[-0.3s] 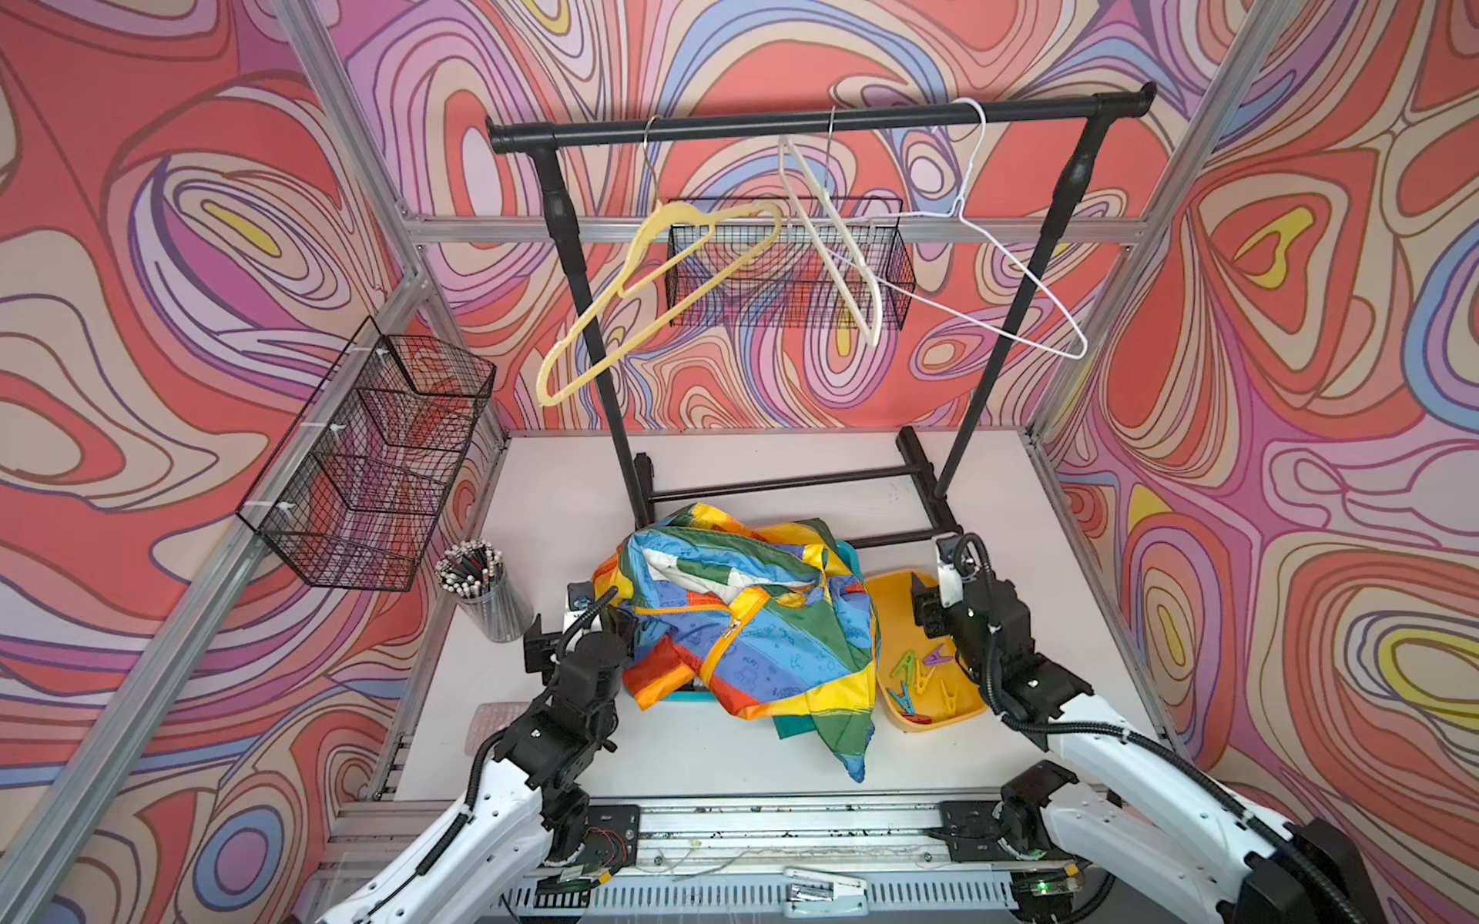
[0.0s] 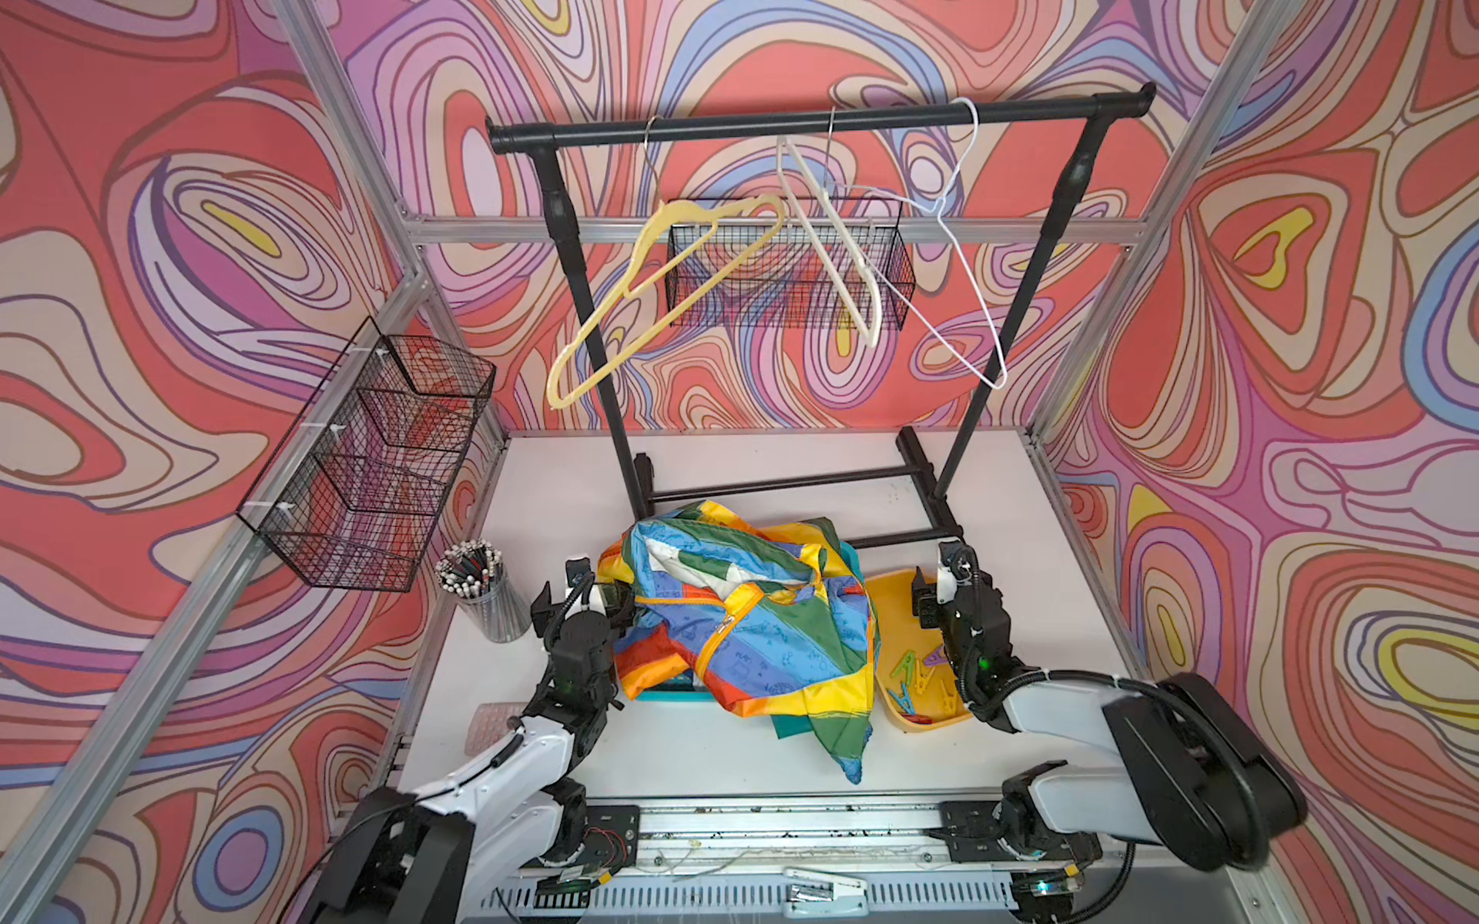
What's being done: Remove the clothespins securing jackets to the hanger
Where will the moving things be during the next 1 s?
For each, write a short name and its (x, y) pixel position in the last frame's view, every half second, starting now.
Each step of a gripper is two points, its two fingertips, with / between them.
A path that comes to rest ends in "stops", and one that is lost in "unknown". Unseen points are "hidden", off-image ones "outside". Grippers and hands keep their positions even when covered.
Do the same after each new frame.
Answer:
robot's left gripper: (553, 583)/(616, 574) (566, 549)/(617, 547) (568, 554)/(624, 553)
robot's right gripper: (917, 570)/(960, 565) (936, 537)/(977, 538) (931, 535)/(971, 536)

